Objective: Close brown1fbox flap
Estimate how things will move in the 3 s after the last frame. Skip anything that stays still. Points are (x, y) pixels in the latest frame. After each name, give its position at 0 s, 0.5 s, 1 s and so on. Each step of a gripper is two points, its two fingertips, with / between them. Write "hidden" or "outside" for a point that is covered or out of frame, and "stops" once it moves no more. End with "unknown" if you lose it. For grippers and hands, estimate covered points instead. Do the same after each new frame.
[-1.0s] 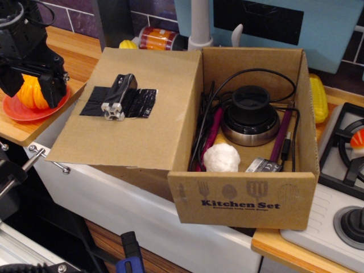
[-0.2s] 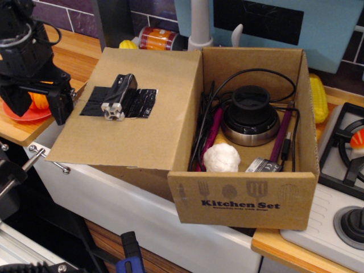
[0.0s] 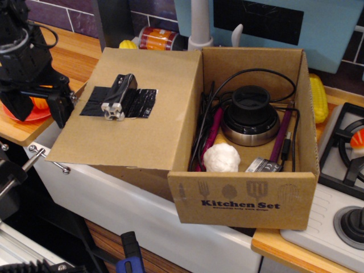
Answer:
brown cardboard box flap: (126, 109) (128, 104) (135, 89) (144, 74) (184, 83) (232, 99) (260, 108)
black robot gripper: (23, 120)/(62, 128) (32, 117)/(67, 118) (38, 85)/(73, 85) (46, 48)/(89, 55) (108, 42)/(156, 53) (183, 44)/(235, 57) (229, 46)/(283, 60)

